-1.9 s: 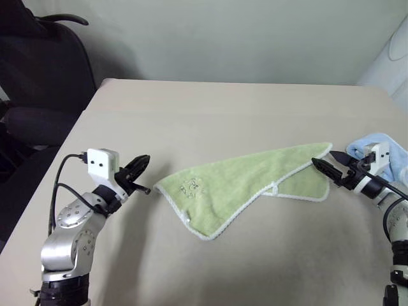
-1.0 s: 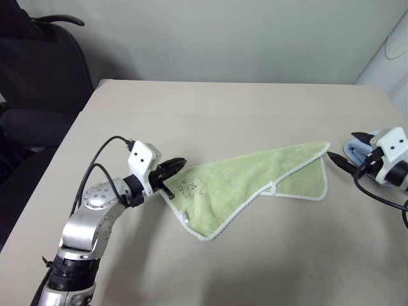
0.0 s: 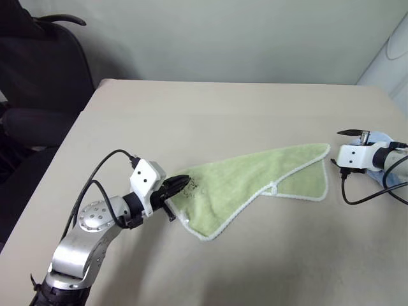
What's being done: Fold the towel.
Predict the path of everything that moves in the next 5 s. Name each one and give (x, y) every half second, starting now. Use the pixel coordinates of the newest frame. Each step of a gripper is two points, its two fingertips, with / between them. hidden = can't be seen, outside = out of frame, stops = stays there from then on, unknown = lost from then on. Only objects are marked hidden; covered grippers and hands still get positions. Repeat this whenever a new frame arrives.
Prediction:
green towel: (241, 184) (241, 184) (241, 184) (241, 184) (241, 184) (241, 184) (258, 175) (264, 118) (261, 131) (256, 158) (245, 159)
left gripper: (189, 175)/(191, 178) (190, 186)/(191, 193) (191, 197)/(192, 208) (197, 210)/(197, 233) (213, 221)/(209, 250) (213, 227)/(211, 236) (210, 185)/(210, 189) (191, 68)/(194, 71) (176, 115)/(179, 119) (176, 163)/(178, 166) (171, 159)/(174, 162)
right gripper: (330, 159)/(337, 133) (326, 157)/(329, 139) (321, 154)/(322, 144) (317, 152)/(316, 149) (321, 157)/(320, 153) (322, 158)/(321, 154) (327, 150)/(326, 147) (361, 96)/(363, 93) (368, 133)/(370, 131) (347, 161)/(348, 158) (325, 148)/(326, 145)

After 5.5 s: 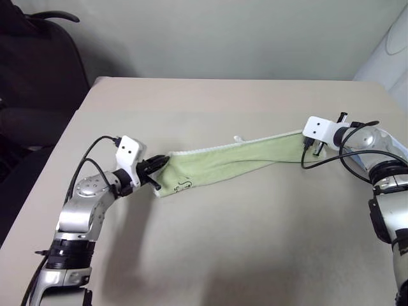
green towel: (233, 161) (238, 161) (241, 164) (244, 167) (234, 163) (234, 162) (232, 161) (229, 160) (233, 160) (235, 159) (223, 163)
left gripper: (167, 156)/(170, 157) (167, 158)/(170, 159) (165, 165)/(168, 167) (163, 172)/(166, 174) (159, 165)/(164, 168) (159, 173)/(170, 184) (164, 186)/(171, 202) (166, 195)/(171, 215) (169, 193)/(177, 212) (165, 163)/(177, 176) (167, 146)/(181, 152)
right gripper: (303, 135)/(304, 131) (313, 130)/(313, 127) (321, 129)/(322, 126) (329, 128)/(330, 125) (302, 129)/(303, 124) (304, 139)/(301, 126) (306, 147)/(299, 133) (304, 154)/(295, 137) (304, 148)/(300, 140) (298, 130)/(295, 126) (264, 151)/(265, 144)

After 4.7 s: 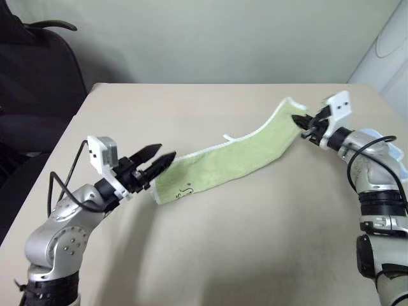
green towel: (235, 158) (215, 166) (216, 167) (214, 167) (212, 167) (212, 167) (214, 163) (238, 155) (250, 156) stops
left gripper: (162, 144)/(176, 152) (170, 147)/(184, 152) (167, 162)/(174, 164) (170, 169)/(173, 171) (175, 173)/(177, 176) (175, 176)/(177, 180) (165, 173)/(169, 179) (219, 153)/(221, 156) (262, 156)/(265, 159) (235, 133)/(246, 138) (236, 153)/(240, 156)
right gripper: (294, 120)/(291, 115) (244, 172)/(247, 163) (246, 159)/(249, 152) (241, 153)/(243, 151) (234, 156)/(236, 154) (237, 151)/(239, 149) (263, 126)/(265, 124) (293, 115)/(295, 113) (295, 125)/(297, 123) (285, 129)/(287, 127) (256, 150)/(258, 148)

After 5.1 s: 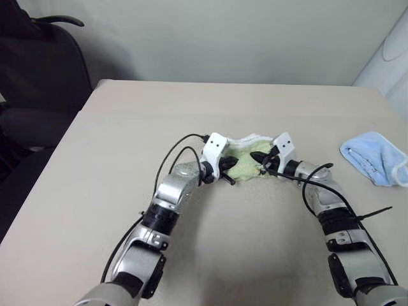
green towel: (252, 157) (253, 157) (256, 157) (257, 157) (257, 157) (257, 157) (259, 157) (259, 156) (238, 149) (177, 159) (116, 168)
left gripper: (236, 157)/(238, 160) (207, 137)/(207, 140) (229, 149)/(225, 155) (249, 158)/(242, 164) (248, 163)/(240, 168) (247, 167)/(239, 173) (250, 164)/(242, 171) (245, 163)/(242, 167) (223, 151)/(221, 155) (171, 163)/(171, 171) (118, 174)/(121, 186)
right gripper: (250, 154)/(252, 152) (273, 138)/(285, 133) (277, 133)/(294, 129) (283, 129)/(302, 126) (281, 129)/(300, 127) (278, 130)/(297, 127) (278, 130)/(297, 128) (281, 136)/(298, 131) (283, 143)/(298, 135) (275, 146)/(289, 137) (268, 148)/(280, 138)

